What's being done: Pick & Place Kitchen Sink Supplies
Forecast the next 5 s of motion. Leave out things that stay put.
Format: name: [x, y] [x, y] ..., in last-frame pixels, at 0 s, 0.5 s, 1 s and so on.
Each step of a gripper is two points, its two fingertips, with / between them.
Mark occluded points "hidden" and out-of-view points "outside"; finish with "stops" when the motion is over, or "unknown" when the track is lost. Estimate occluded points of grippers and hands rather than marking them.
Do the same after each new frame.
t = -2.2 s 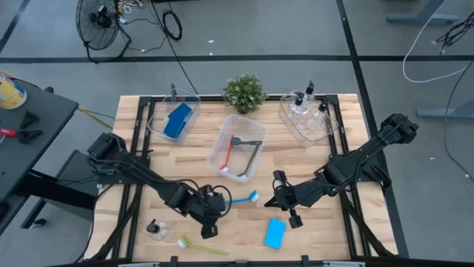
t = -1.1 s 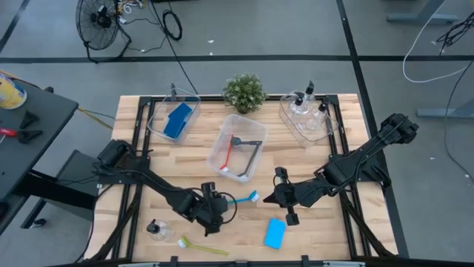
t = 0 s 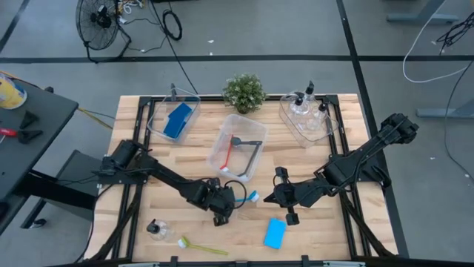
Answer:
blue dish brush: [239, 200] [242, 203] [244, 206] [246, 202] [242, 188] [234, 170] [221, 146] [210, 132] [207, 121] [220, 114] [230, 120]
robot's left gripper: [225, 199]/[226, 208] [225, 203]/[225, 205] [226, 216]/[226, 217] [230, 201]/[230, 203] [221, 185]/[221, 186] [216, 169]/[216, 170] [203, 152]/[203, 153] [196, 140]/[196, 142] [193, 129]/[193, 130] [214, 128]/[215, 129] [225, 137]/[225, 137]
robot's right gripper: [265, 202]/[264, 201] [264, 202]/[264, 201] [262, 199]/[262, 198] [259, 193]/[259, 193] [276, 167]/[276, 166] [275, 159]/[275, 159] [274, 158]/[274, 158] [270, 135]/[270, 135] [270, 121]/[270, 121] [270, 119]/[270, 118] [278, 113]/[278, 113]

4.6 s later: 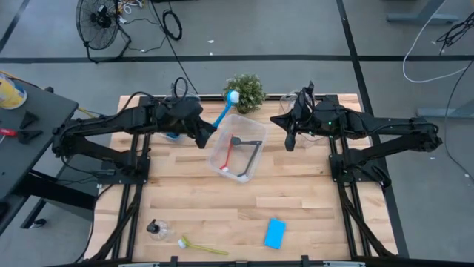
blue dish brush: [223, 113] [232, 121] [241, 130] [246, 136] [248, 141] [246, 143] [244, 144] [240, 149] [235, 154] stops
gray dish brush: [245, 142] [245, 142] [245, 142] [245, 142] [245, 142] [245, 142] [245, 143] [241, 148] [235, 152] stops
robot's left gripper: [216, 128]/[217, 129] [226, 139]/[227, 140] [233, 148]/[234, 148] [236, 151]/[237, 151] [237, 153]/[237, 153] [233, 152]/[233, 153] [231, 153]/[232, 154] [231, 152]/[232, 154] [231, 151]/[232, 154] [226, 147]/[228, 150] [208, 151]/[208, 154]
robot's right gripper: [270, 119]/[270, 118] [281, 112]/[281, 112] [287, 127]/[287, 126] [301, 125]/[301, 125] [303, 123]/[303, 123] [303, 121]/[303, 121] [303, 121]/[303, 121] [303, 121]/[303, 121] [303, 121]/[303, 121] [303, 121]/[303, 121] [299, 129]/[299, 128]

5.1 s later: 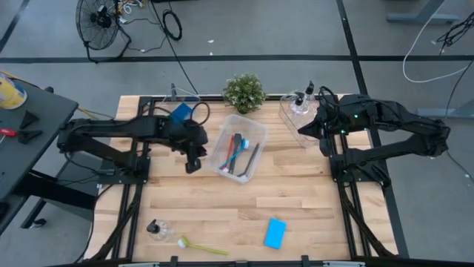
robot's right gripper: [298, 132]/[298, 131] [296, 153]/[296, 152] [293, 181]/[293, 180] [291, 206]/[290, 205] [282, 225]/[281, 222] [274, 233]/[268, 222] [271, 235]/[263, 224] [280, 235]/[271, 226] [280, 233]/[270, 225] [277, 233]/[268, 226] [275, 236]/[265, 229]

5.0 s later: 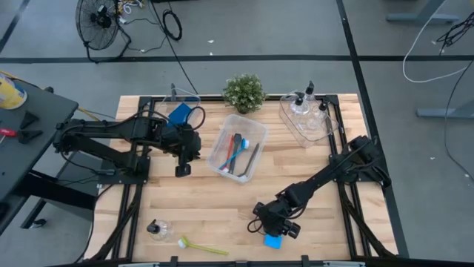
blue sponge: [275, 234] [275, 234] [275, 235] [274, 230] [273, 221] [263, 192] [253, 150] [251, 115] [253, 90] [249, 87] [246, 90]
robot's left gripper: [199, 155]/[199, 158] [199, 155]/[199, 159] [199, 155]/[199, 159] [199, 155]/[199, 159] [202, 155]/[202, 158] [209, 152]/[209, 155] [217, 135]/[218, 138] [219, 111]/[220, 115] [220, 97]/[223, 107] [226, 88]/[231, 100] [233, 89]/[239, 101]
robot's right gripper: [275, 236]/[265, 229] [275, 236]/[267, 231] [271, 234]/[270, 233] [270, 231]/[270, 231] [272, 220]/[272, 220] [262, 189]/[262, 189] [254, 145]/[254, 145] [256, 106]/[256, 106] [262, 84]/[262, 84] [255, 84]/[255, 84] [252, 86]/[252, 86]

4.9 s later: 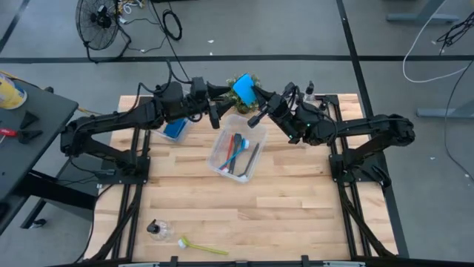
blue sponge: [246, 90] [245, 91] [244, 92] [244, 92] [244, 92] [244, 92] [237, 89] [212, 90] [192, 95] [178, 95] [176, 97]
robot's left gripper: [231, 89]/[237, 100] [233, 85]/[241, 95] [236, 85]/[242, 94] [238, 88]/[241, 92] [240, 90]/[241, 92] [240, 91]/[240, 91] [234, 87]/[235, 88] [208, 86]/[209, 87] [190, 92]/[190, 93] [174, 92]/[175, 92] [174, 92]/[175, 93]
robot's right gripper: [252, 86]/[252, 86] [251, 87]/[251, 87] [250, 89]/[250, 89] [250, 89]/[250, 89] [250, 89]/[250, 89] [249, 90]/[251, 88] [249, 92]/[259, 82] [258, 99]/[268, 89] [253, 120]/[261, 109] [250, 132]/[256, 122] [250, 132]/[256, 121]

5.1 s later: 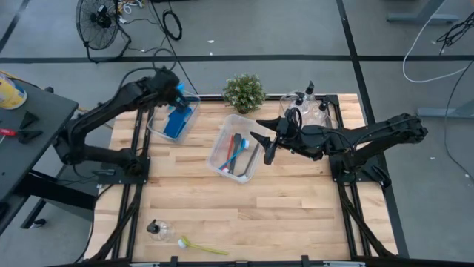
blue sponge: [176, 97] [176, 106] [175, 111] [172, 116] [169, 119] [166, 120] stops
robot's left gripper: [175, 93]/[176, 94] [175, 98]/[175, 98] [175, 102]/[176, 103] [175, 103]/[176, 104] [174, 103]/[178, 106] [170, 104]/[177, 110] [182, 102]/[189, 107] [191, 114]/[196, 122] [194, 143]/[196, 153] [187, 171]/[186, 182] [162, 184]/[162, 194]
robot's right gripper: [250, 132]/[256, 121] [250, 132]/[256, 121] [250, 132]/[256, 122] [251, 133]/[256, 122] [251, 133]/[257, 123] [251, 133]/[257, 123] [250, 136]/[255, 125] [250, 137]/[255, 126] [248, 146]/[251, 133] stops

